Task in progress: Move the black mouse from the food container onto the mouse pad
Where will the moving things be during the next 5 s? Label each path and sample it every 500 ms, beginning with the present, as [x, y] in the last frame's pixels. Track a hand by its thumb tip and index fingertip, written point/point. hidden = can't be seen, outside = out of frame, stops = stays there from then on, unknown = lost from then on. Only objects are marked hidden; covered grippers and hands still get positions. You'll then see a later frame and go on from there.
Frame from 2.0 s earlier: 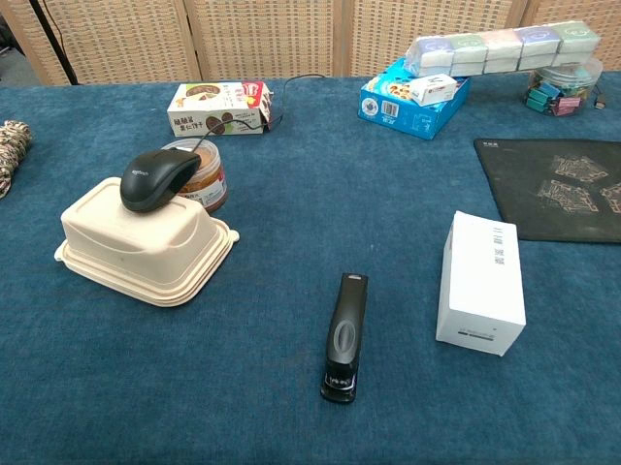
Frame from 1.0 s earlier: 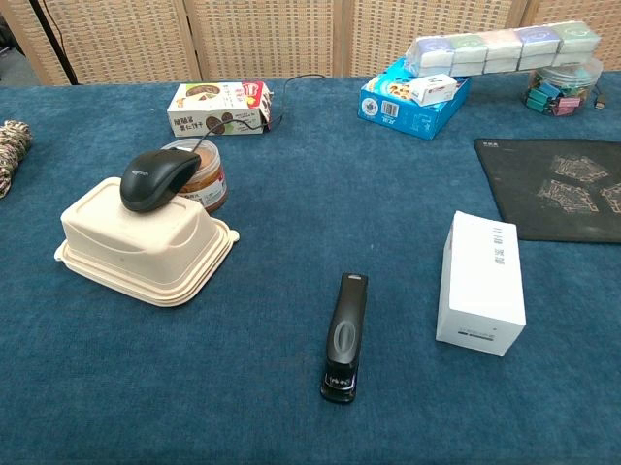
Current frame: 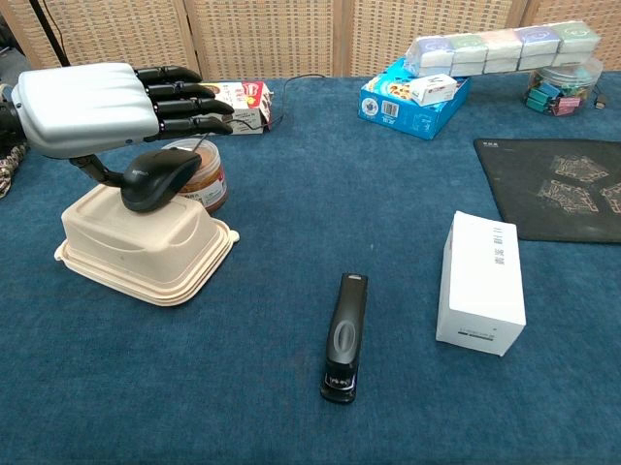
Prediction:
black wired mouse: [158, 179] [171, 179] [201, 154] [288, 136] [373, 165] [385, 176] [396, 187] [405, 197] stops
left robot hand: [129, 182]/[231, 131] [142, 192]/[224, 165] [173, 173]/[233, 155] [265, 159]/[324, 136] [355, 183]/[409, 162] [369, 191]/[418, 170] [380, 200]/[443, 162] [386, 186]/[480, 104] [380, 156]/[483, 41] outside outside

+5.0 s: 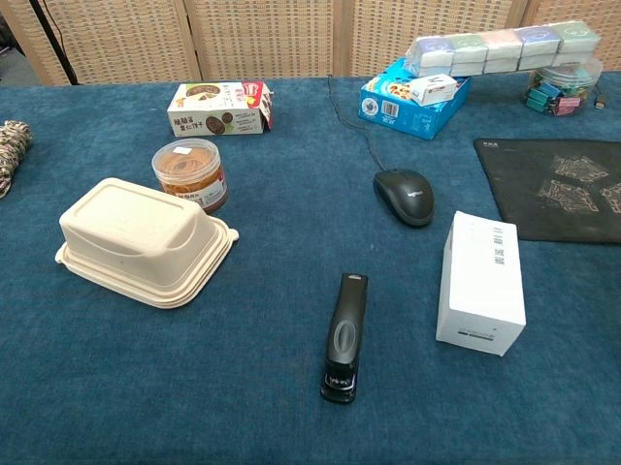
black wired mouse: [405, 197] [405, 197] [405, 197] [405, 197] [406, 197] [408, 197] [452, 132] [541, 101] hidden hidden [617, 199]
small white carton: [433, 90] [433, 90] [433, 90] [433, 90] [433, 90] [433, 90] [433, 90] [444, 93] [471, 99] [480, 103] [482, 104]
right robot hand: outside [438, 200]/[420, 97] [369, 195]/[376, 105] [359, 213]/[373, 128] [363, 217]/[377, 147] [376, 206]/[385, 165] [417, 143]/[428, 103] [506, 110]/[522, 70] outside outside [587, 207]/[600, 170]

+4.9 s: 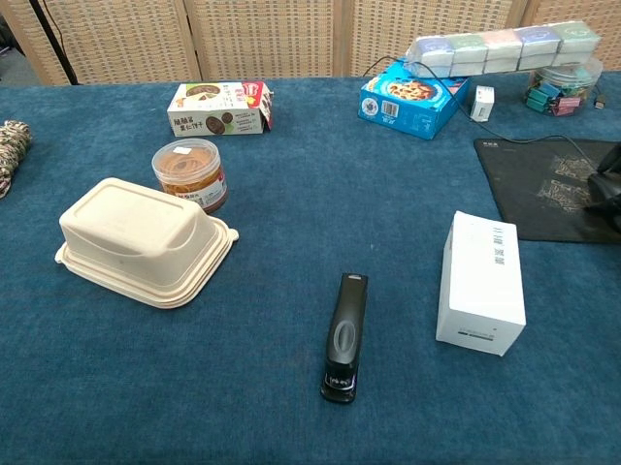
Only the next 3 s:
right robot hand: [586, 208]/[599, 171] [593, 204]/[607, 168] [609, 210]/[618, 179] outside outside outside outside

